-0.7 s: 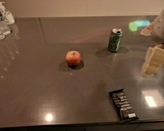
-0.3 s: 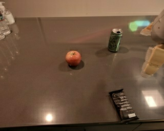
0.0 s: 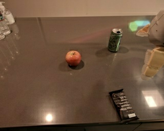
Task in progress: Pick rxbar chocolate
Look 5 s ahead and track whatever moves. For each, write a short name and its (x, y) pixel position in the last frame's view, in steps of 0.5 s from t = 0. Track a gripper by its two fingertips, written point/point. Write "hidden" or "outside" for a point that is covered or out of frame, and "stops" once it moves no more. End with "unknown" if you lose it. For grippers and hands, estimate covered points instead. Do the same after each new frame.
robot gripper: (136, 35)/(144, 79) (122, 37)/(142, 83) (111, 43)/(143, 88) (103, 52)/(146, 94) (98, 64)/(149, 99) (95, 76)/(148, 104) (94, 85)/(148, 108) (94, 92)/(149, 111) (97, 96)/(151, 111) (98, 96)/(151, 111) (99, 97)/(149, 112)

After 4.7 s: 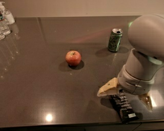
black chocolate RXBAR: (124, 105) (124, 105) (124, 105) (123, 105) (122, 104) (121, 102) (122, 97) (124, 91) (126, 81) (127, 74) (126, 70)
robot gripper: (98, 96)/(151, 111) (99, 98)/(148, 112) (101, 100)/(146, 113) (104, 102)/(142, 113) (109, 104)/(135, 111) (113, 104)/(130, 109) (114, 100)/(131, 105) (115, 93)/(132, 99) (117, 82)/(134, 88) (118, 75)/(134, 81) (116, 71)/(132, 77)

